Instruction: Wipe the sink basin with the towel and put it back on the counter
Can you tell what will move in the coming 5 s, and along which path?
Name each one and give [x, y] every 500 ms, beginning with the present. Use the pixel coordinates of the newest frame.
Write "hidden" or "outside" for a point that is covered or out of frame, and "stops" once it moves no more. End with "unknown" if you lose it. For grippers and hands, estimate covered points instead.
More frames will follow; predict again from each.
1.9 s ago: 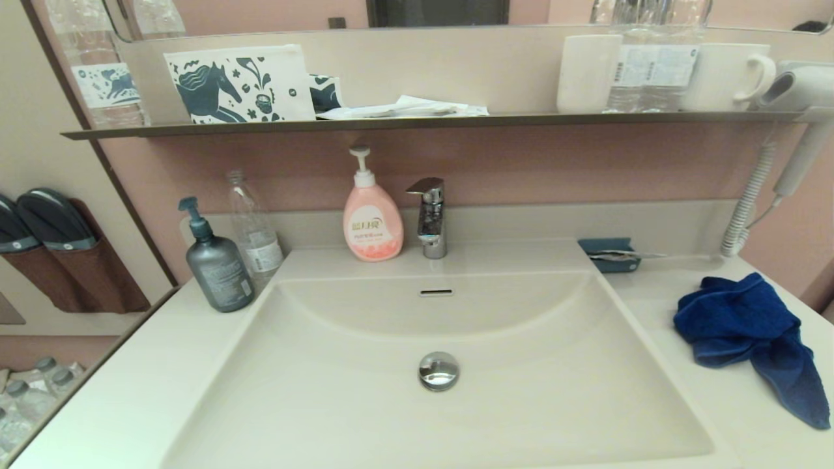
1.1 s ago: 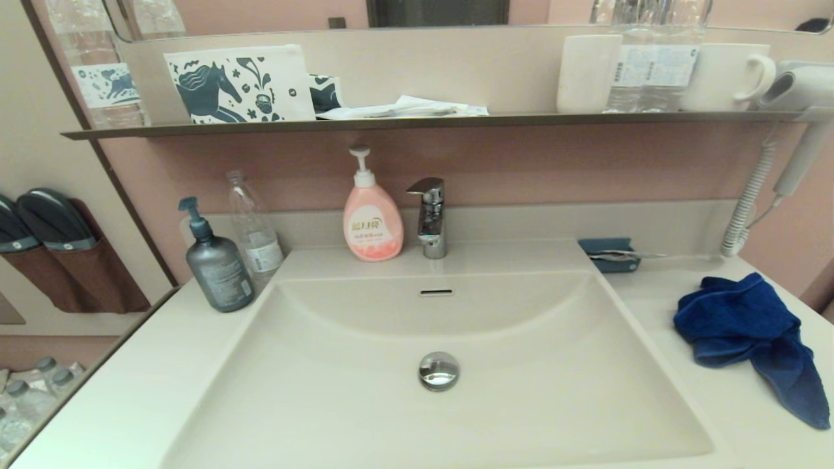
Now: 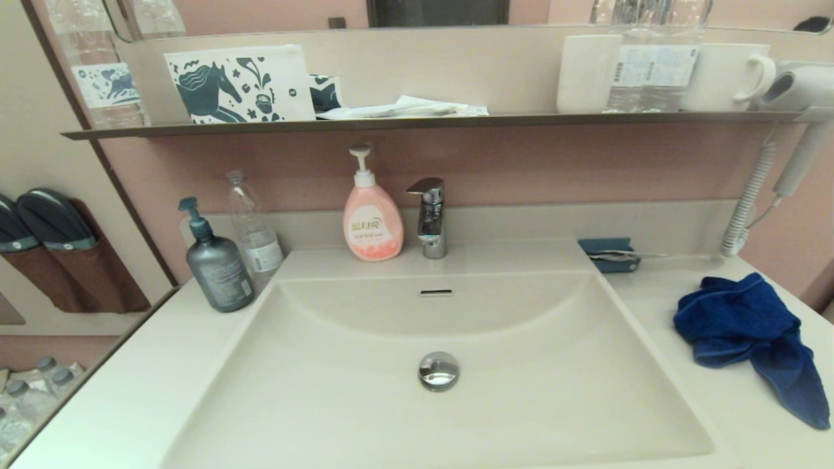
robot's left gripper: outside outside [54, 359] [191, 274] [304, 225] [371, 213] [417, 218] [434, 205] [439, 203] [425, 203] [410, 186]

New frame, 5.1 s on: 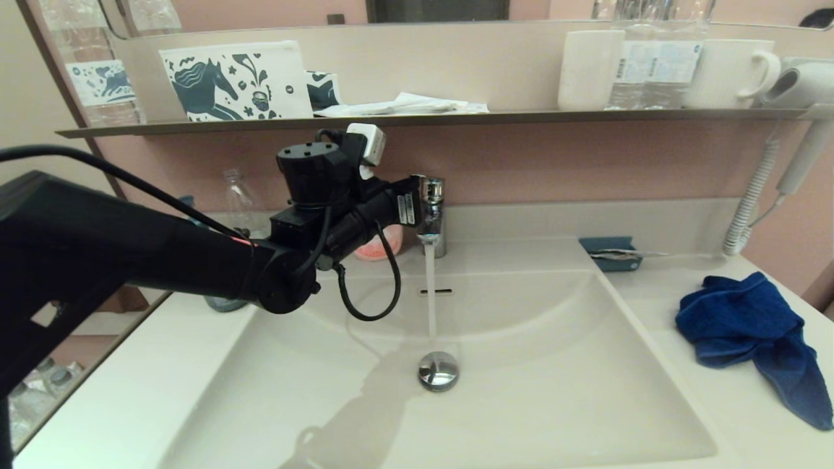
robot's left gripper: [410, 185] [411, 183] [405, 187] [405, 168] [409, 160] [419, 176] [415, 202] [392, 178] [309, 241] [111, 261] outside

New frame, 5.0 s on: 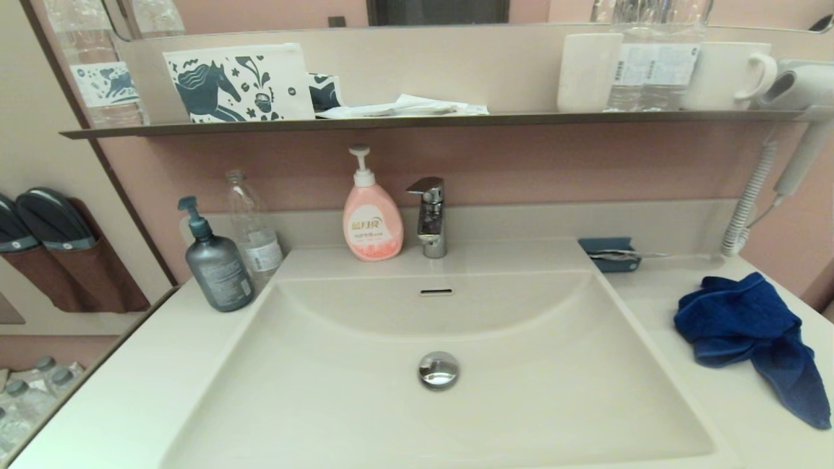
robot's right gripper: outside outside outside outside outside outside outside outside outside [812, 279] [813, 298]

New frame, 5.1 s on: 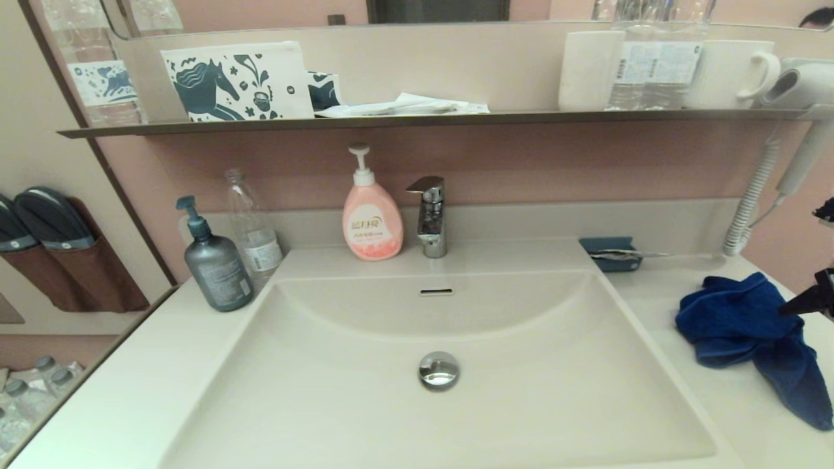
blue towel: [752, 336] [752, 336] [752, 337] [753, 341] [768, 345] [757, 318] [689, 284] [583, 301] [550, 357] [540, 395] [509, 405]
robot's right gripper: [818, 298] [801, 299] [743, 299] [729, 313] [771, 311] [817, 253] [735, 209] [606, 230] [548, 305] [535, 360] [533, 395]

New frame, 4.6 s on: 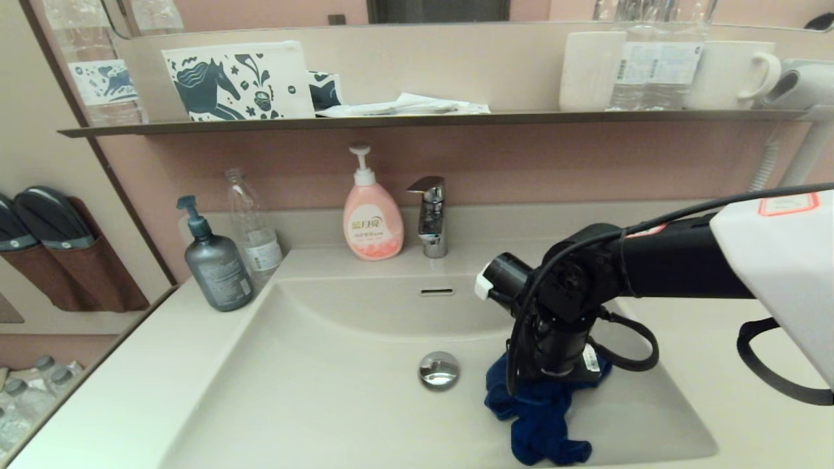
blue towel: [540, 397] [501, 407] [455, 415] [390, 412] [353, 394] [378, 380] [404, 366] [440, 350] [486, 337] [515, 341] [523, 352]
robot's right gripper: [535, 368] [521, 398] [456, 414] [392, 406] [353, 369] [387, 340] [430, 336] [480, 332] [527, 331] [572, 359] [568, 370]

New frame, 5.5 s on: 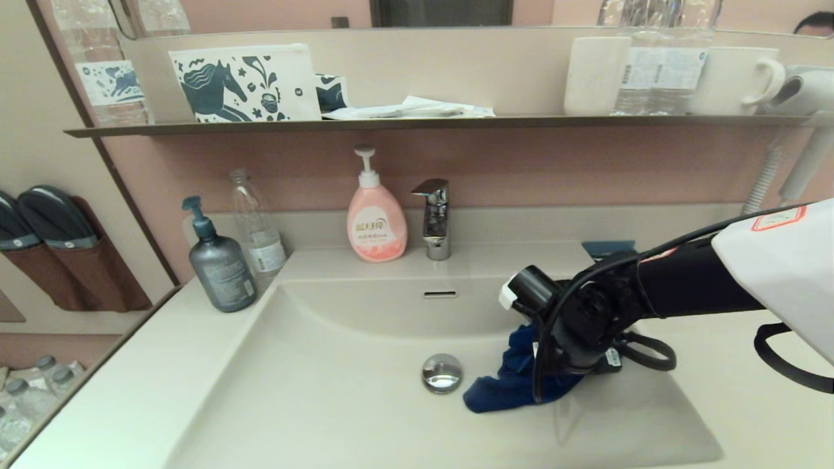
blue towel: [532, 373] [537, 353] [542, 335] [532, 332] [528, 334] [524, 338] [535, 362] [545, 386] [529, 413] [467, 421] [409, 413]
robot's right gripper: [583, 380] [565, 308] [554, 299] [529, 285] [525, 284] [513, 297] [535, 349] [539, 386] [509, 412] [437, 423] [381, 396]

